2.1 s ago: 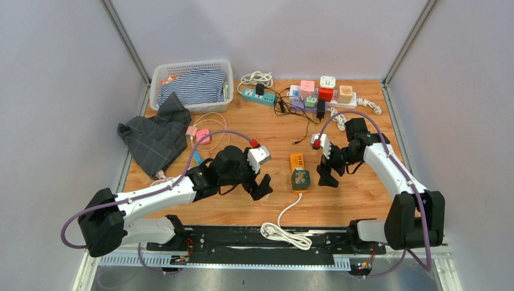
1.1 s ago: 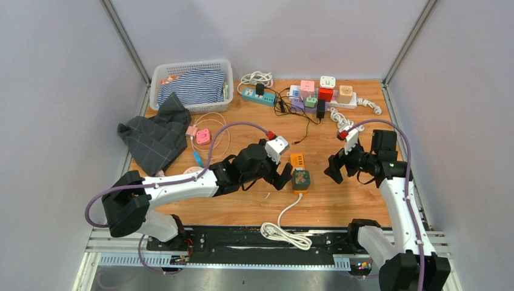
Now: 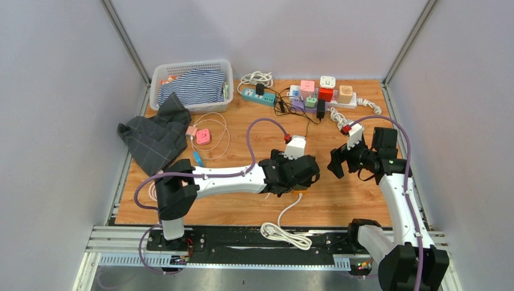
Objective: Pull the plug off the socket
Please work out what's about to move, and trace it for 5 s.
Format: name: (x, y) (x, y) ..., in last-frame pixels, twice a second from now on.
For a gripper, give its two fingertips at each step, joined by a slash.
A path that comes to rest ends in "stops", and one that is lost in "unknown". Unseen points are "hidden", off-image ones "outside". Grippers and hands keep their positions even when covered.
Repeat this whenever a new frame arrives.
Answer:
orange power strip: (299, 173) (299, 173) hidden hidden (305, 181) (306, 189) (308, 188) (308, 188) (305, 189) stops
robot's left gripper: (281, 169)/(306, 173) (289, 171)/(312, 176) (293, 177)/(311, 182) (294, 175)/(307, 182) (288, 176)/(296, 189) (291, 180)/(293, 194) (292, 180)/(293, 195) (293, 180)/(295, 194) (283, 184)/(287, 206) (272, 172)/(280, 196) (274, 176)/(281, 200)
robot's right gripper: (328, 166)/(345, 154) (328, 166)/(345, 154) (328, 166)/(345, 154) (328, 166)/(345, 154) (324, 171)/(338, 156) (320, 188)/(327, 167) (320, 199)/(322, 175) (319, 202)/(317, 180) (319, 198)/(316, 178) (318, 195)/(315, 178) (318, 197)/(315, 182)

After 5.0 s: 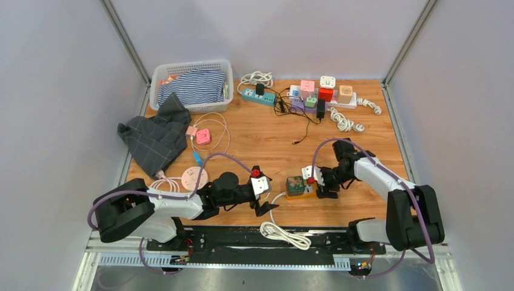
robot's left gripper: (273, 180)/(279, 204) (282, 183)/(288, 207) (292, 179)/(297, 203) (299, 181)/(303, 204) (304, 178)/(305, 203) (305, 178)/(305, 201) (307, 181)/(307, 195) stops

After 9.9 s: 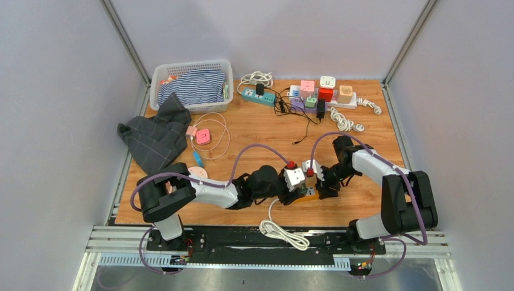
orange power strip: (304, 195) (304, 195) (304, 195) (304, 195) (304, 195) (304, 195) (304, 195) (304, 195) (304, 195) (306, 191) (312, 183)
bundled white power cord: (284, 234) (284, 234) (284, 234) (284, 234) (284, 234) (284, 234) (284, 234) (284, 234) (284, 234) (283, 229) (281, 217)

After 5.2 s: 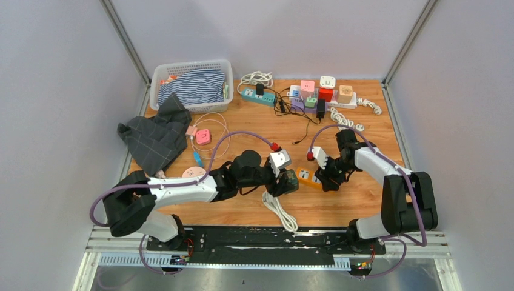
dark green cube plug: (288, 182) (272, 164) (259, 152) hidden hidden hidden hidden hidden hidden hidden hidden
bundled white power cord: (279, 211) (277, 201) stops
robot's left gripper: (289, 174)/(295, 187) (268, 156)/(277, 165) (236, 135)/(247, 138) (209, 129)/(220, 126) (195, 139)/(205, 132) (190, 142)/(200, 134) (184, 144)/(198, 131) (183, 140)/(198, 127) (204, 133)/(220, 126) (237, 139)/(250, 141) (253, 155)/(264, 159)
robot's right gripper: (325, 189)/(328, 179) (326, 185)/(330, 176) (327, 182)/(334, 169) (328, 178)/(336, 164) stops

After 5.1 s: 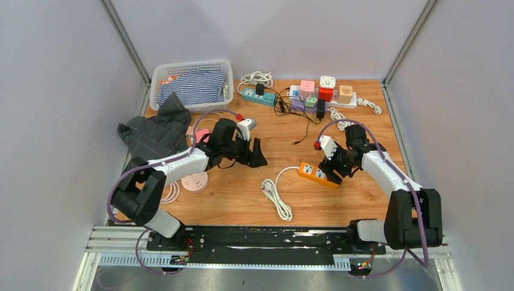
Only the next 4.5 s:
robot's left gripper: (256, 158)/(267, 163) (272, 167)/(283, 176) (277, 169)/(286, 177) (283, 170)/(289, 175) (289, 169)/(293, 173) (291, 169)/(291, 169) (290, 170)/(295, 175) (292, 167)/(297, 175) (286, 159)/(295, 172) (286, 152)/(299, 172)
robot's right gripper: (329, 179)/(337, 165) (329, 179)/(337, 165) (329, 179)/(337, 165) (329, 179)/(337, 165) (329, 179)/(336, 165) (329, 179)/(337, 165) (328, 181)/(338, 164) (332, 176)/(343, 160) (337, 169)/(351, 152) (326, 174)/(337, 153)

